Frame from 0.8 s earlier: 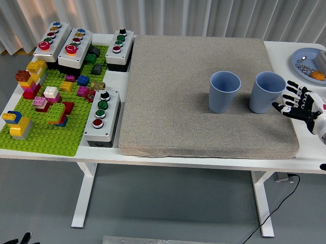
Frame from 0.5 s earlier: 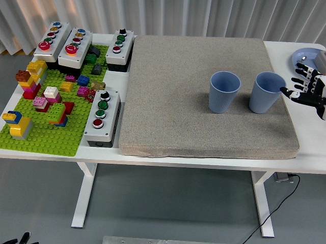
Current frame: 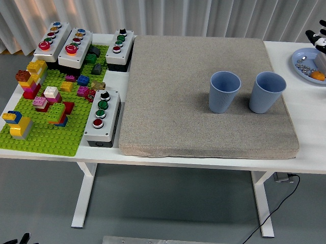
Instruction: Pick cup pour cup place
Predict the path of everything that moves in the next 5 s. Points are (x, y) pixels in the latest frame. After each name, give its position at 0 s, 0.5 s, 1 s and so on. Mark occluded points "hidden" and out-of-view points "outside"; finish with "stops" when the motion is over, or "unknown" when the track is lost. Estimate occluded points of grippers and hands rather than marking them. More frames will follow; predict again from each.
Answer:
robot's right hand: (323, 16) outside outside outside outside outside outside outside outside stops

